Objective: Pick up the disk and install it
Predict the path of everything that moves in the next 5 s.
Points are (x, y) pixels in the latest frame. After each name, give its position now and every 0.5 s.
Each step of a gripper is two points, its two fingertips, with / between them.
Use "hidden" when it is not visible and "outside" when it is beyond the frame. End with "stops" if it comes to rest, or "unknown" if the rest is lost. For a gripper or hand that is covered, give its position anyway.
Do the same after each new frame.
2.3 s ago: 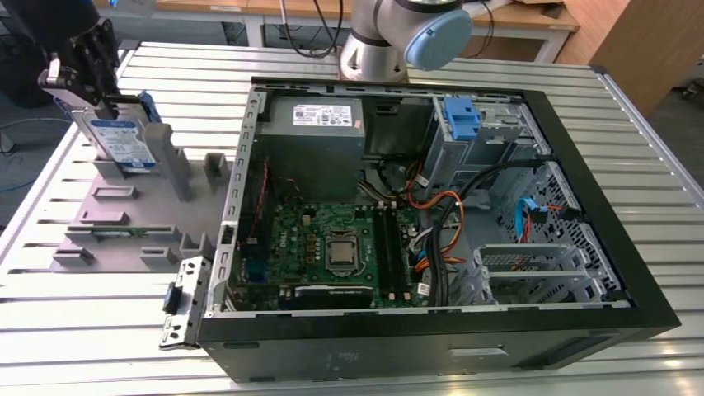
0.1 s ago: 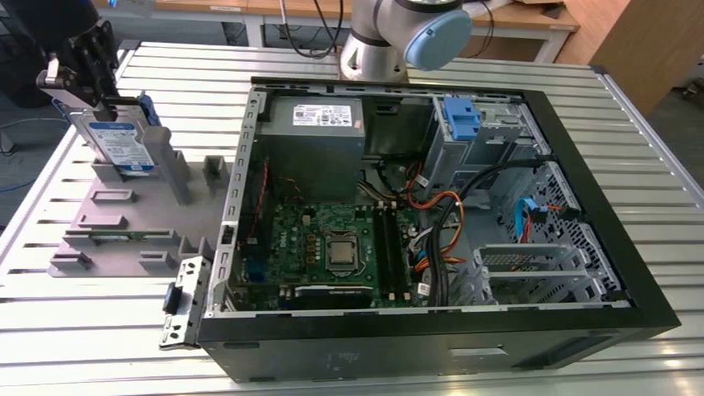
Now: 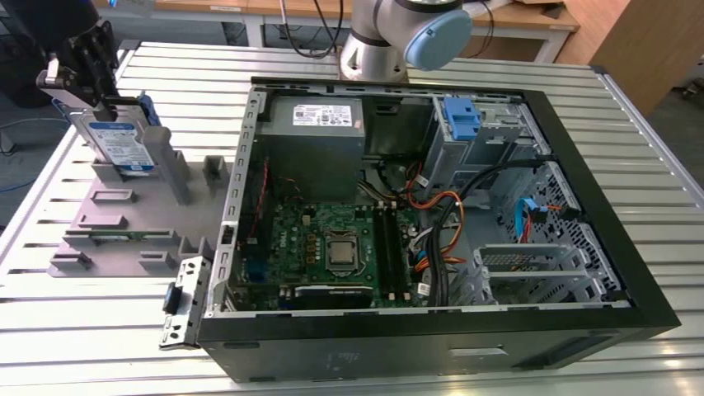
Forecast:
hard disk in blue caddy: (116, 134) (115, 132) (114, 129) (112, 125) (112, 125) (112, 124) (110, 122) (106, 115) (100, 106) (95, 95) (92, 89)
gripper: (114, 108)/(107, 120) (113, 107)/(107, 119) (110, 100)/(103, 113) (109, 99)/(102, 111) (109, 98)/(102, 111) (109, 98)/(102, 111) (107, 94)/(99, 107) (102, 85)/(95, 98) (96, 75)/(89, 88) (90, 63)/(81, 76) (84, 52)/(75, 65)

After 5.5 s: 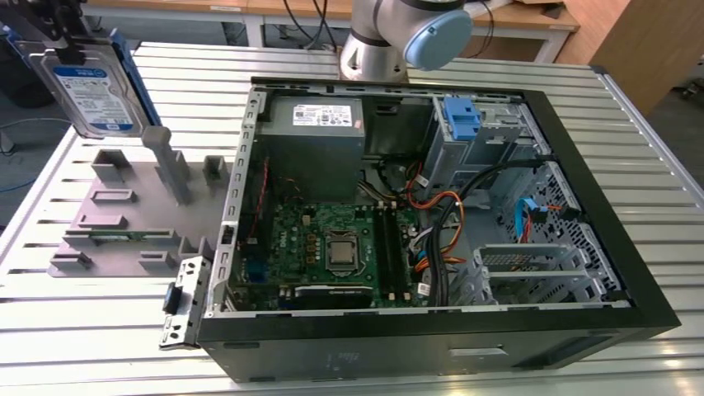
hard disk in blue caddy: (90, 85) (90, 84) (90, 83) (89, 82) (89, 82) (88, 79) (86, 76) (85, 73) stops
gripper: (84, 51)/(75, 64) (83, 50)/(74, 63) (82, 50)/(74, 62) (81, 47)/(72, 60) (81, 46)/(72, 59) (80, 46)/(72, 59) (78, 41)/(69, 54) (75, 36)/(66, 48) (75, 35)/(65, 47) stops

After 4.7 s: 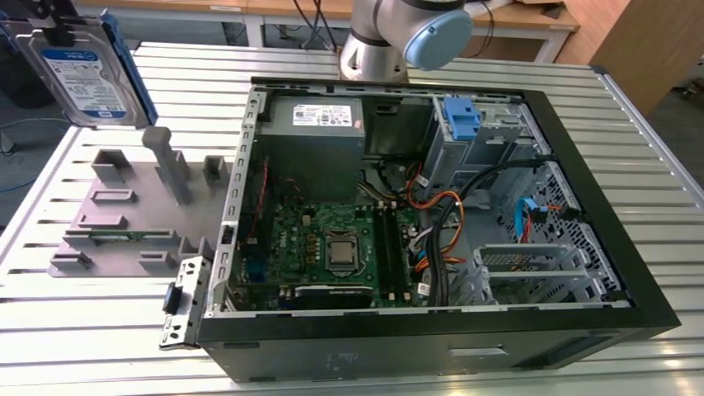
hard disk in blue caddy: (84, 70) (82, 68) (81, 66) (80, 64) (79, 62) (78, 59) (77, 59) (77, 58) (75, 55) (74, 52) (73, 49)
gripper: (74, 33)/(64, 46) (71, 29)/(62, 41) (71, 27)/(61, 40) (70, 26)/(60, 38) (68, 23)/(59, 36) (67, 21)/(57, 34) (67, 21)/(57, 33) (66, 19)/(56, 31) (64, 15)/(54, 28) (62, 11)/(51, 23) (60, 8)/(50, 20)

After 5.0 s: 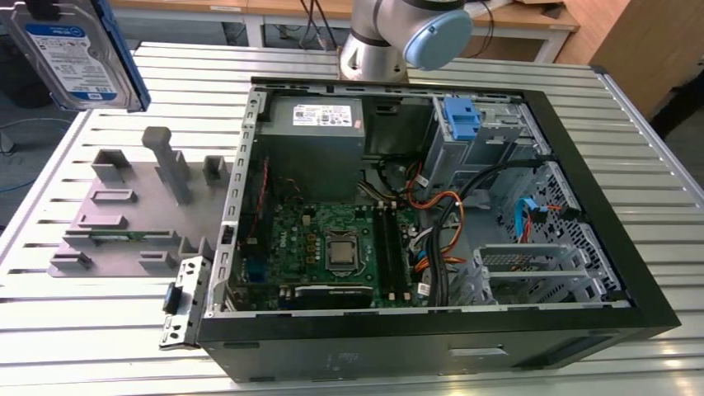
hard disk in blue caddy: (73, 49) (73, 49) (73, 48) (72, 47) (70, 44) (67, 38) (62, 29) (57, 19) (53, 10) stops
gripper: (60, 8)/(50, 20) (60, 8)/(49, 20) (60, 7)/(49, 19) (60, 7)/(49, 19) (57, 3)/(47, 15) outside/(42, 8) outside outside outside stops

